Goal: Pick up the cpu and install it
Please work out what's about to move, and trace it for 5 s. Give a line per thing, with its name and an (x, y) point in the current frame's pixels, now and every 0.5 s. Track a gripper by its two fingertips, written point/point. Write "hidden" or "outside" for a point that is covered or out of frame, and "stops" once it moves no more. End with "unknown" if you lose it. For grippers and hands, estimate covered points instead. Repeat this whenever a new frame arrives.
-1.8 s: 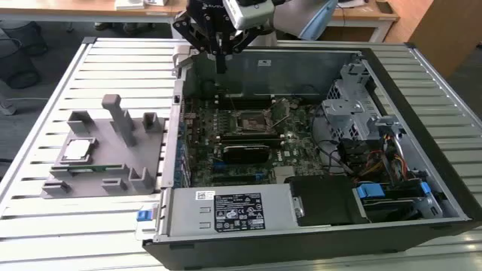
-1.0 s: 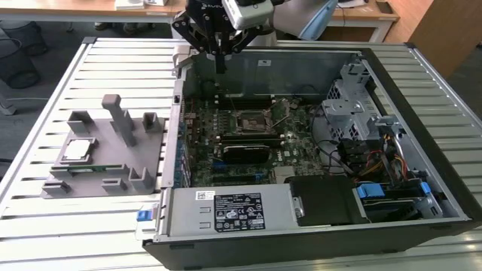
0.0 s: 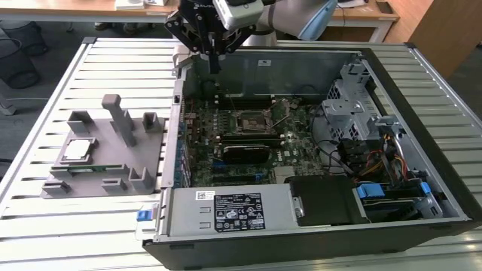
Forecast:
gripper: (216, 73)/(215, 73) (213, 73)/(212, 73) (211, 73)/(210, 73) (209, 73)/(208, 73) (206, 73)/(205, 73) (202, 73)/(201, 73) (198, 73)/(197, 73) (195, 74)/(194, 74) (191, 74)/(190, 74) (188, 74)/(187, 74) (185, 74)/(184, 74)

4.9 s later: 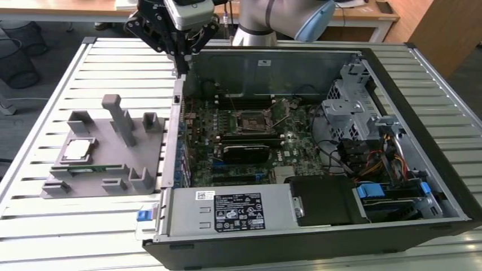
gripper: (185, 74)/(185, 74) (182, 74)/(181, 74) (178, 74)/(177, 74) (174, 74)/(173, 74) (170, 74)/(169, 74) (166, 74)/(165, 74) (162, 74)/(161, 74) (158, 74)/(157, 74) (154, 74)/(153, 74) (150, 74)/(149, 74) (145, 74)/(144, 74)

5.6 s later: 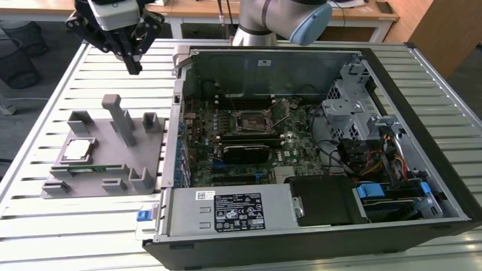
gripper: (139, 74)/(138, 74) (134, 74)/(133, 74) (130, 74)/(129, 74) (124, 74)/(124, 74) (119, 74)/(118, 74) (114, 75)/(113, 75) (109, 75)/(108, 75) (104, 75)/(103, 75) (98, 75)/(97, 75) (93, 75)/(92, 75) (87, 75)/(86, 75)

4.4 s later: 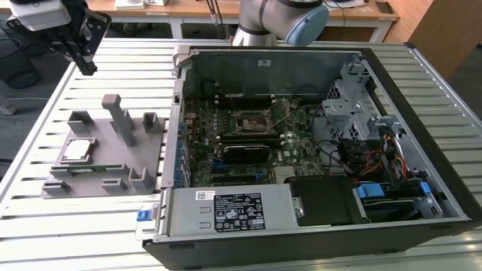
gripper: (94, 75)/(93, 75) (88, 75)/(88, 75) (83, 76)/(82, 76) (79, 78)/(78, 78) (77, 81)/(76, 81) (73, 83)/(72, 83) (64, 83)/(63, 83) (57, 84)/(56, 84) (53, 84)/(52, 84) (48, 84)/(48, 84) (42, 84)/(42, 84)

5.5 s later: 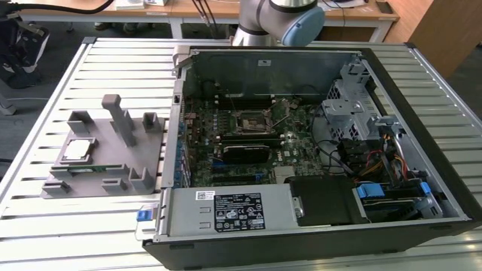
gripper: (37, 84)/(36, 84) (30, 85)/(29, 85) (26, 85)/(26, 85) (27, 87)/(26, 87) (29, 90)/(28, 90) (32, 94)/(31, 94) (38, 97)/(37, 97) (42, 101)/(41, 101) (46, 105)/(42, 105) (54, 108)/(38, 109) (62, 111)/(34, 112)

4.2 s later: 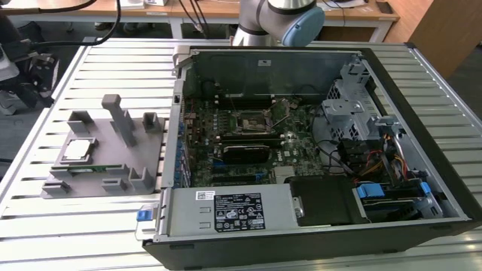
gripper: (49, 106)/(40, 107) (58, 109)/(36, 110) (65, 112)/(33, 113) (69, 114)/(33, 115) (71, 118)/(36, 119) (73, 121)/(39, 122) (75, 124)/(41, 125) (76, 128)/(43, 129) (78, 131)/(45, 132) (80, 134)/(47, 135) (82, 136)/(50, 137)

